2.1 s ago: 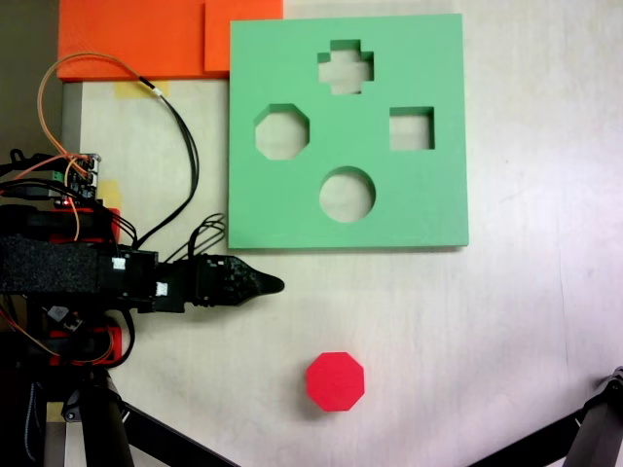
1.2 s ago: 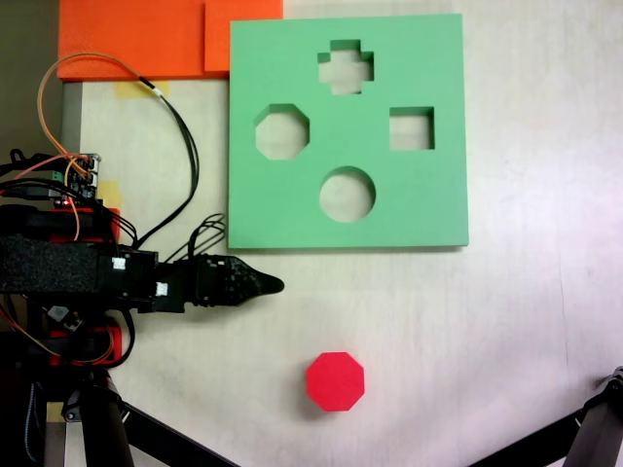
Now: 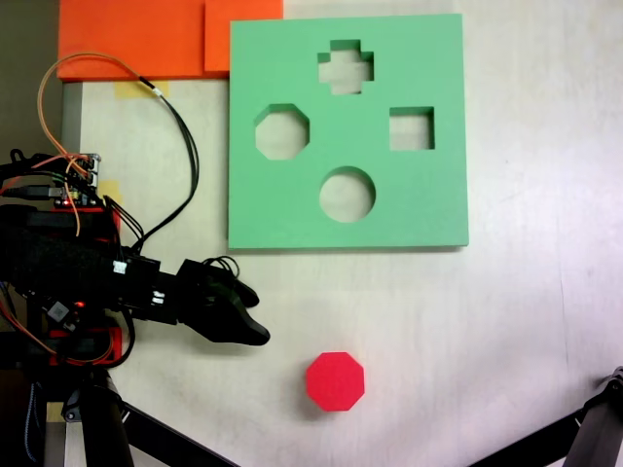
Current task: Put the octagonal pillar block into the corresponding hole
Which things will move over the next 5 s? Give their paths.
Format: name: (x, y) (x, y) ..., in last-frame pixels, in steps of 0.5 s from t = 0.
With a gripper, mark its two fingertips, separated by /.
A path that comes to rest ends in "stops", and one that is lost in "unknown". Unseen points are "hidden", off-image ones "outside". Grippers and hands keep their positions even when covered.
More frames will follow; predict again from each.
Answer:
red octagonal pillar block: (335, 381) (335, 381) (335, 381) (335, 381) (335, 381) (335, 381) (335, 381) (335, 381) (337, 377) (334, 367) (326, 333)
gripper: (277, 322)/(244, 300) (264, 342)/(239, 305) (282, 336)/(251, 296) (338, 384)/(279, 307) (350, 402)/(290, 327) (369, 413)/(305, 332) (379, 416)/(317, 337) (376, 416)/(316, 337) (355, 396)/(312, 339) (356, 383)/(313, 330) (352, 361)/(306, 309)

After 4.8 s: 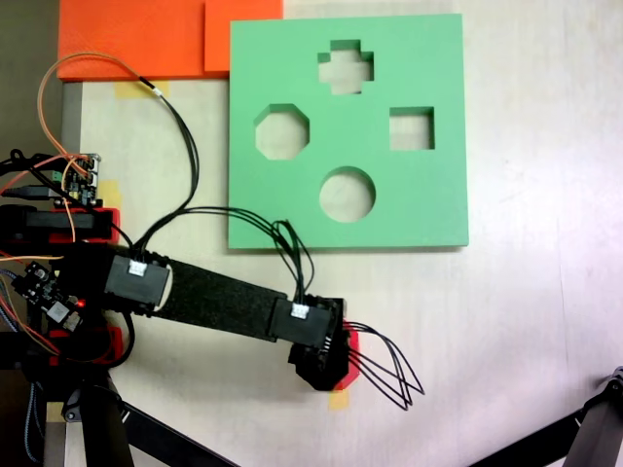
red octagonal pillar block: (330, 356) (320, 298) (295, 187) (279, 120) (278, 118) (277, 119) (278, 120) (280, 122) stops
gripper: (356, 371)/(312, 320) (346, 318)/(294, 270) (323, 151)/(257, 138) (314, 113)/(249, 105) (313, 111)/(248, 106) (312, 109)/(248, 102) (312, 114)/(248, 105) (318, 118)/(255, 108) (351, 119)/(250, 102) (336, 106)/(231, 103) (341, 250)/(311, 248)

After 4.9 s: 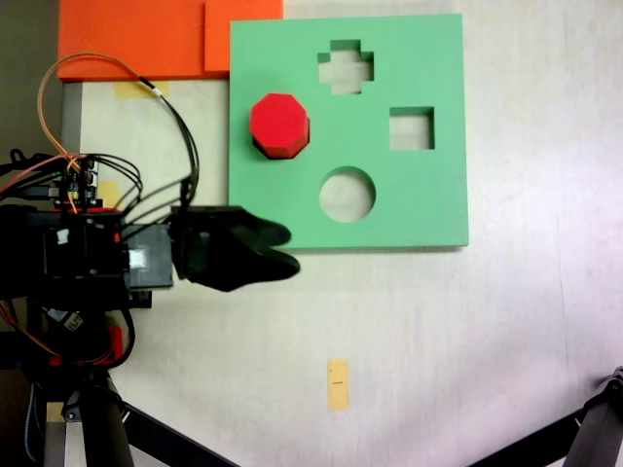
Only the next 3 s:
gripper: (324, 245)/(289, 237) (312, 283)/(274, 279) (296, 281)/(265, 278) (286, 276)/(246, 281) stops

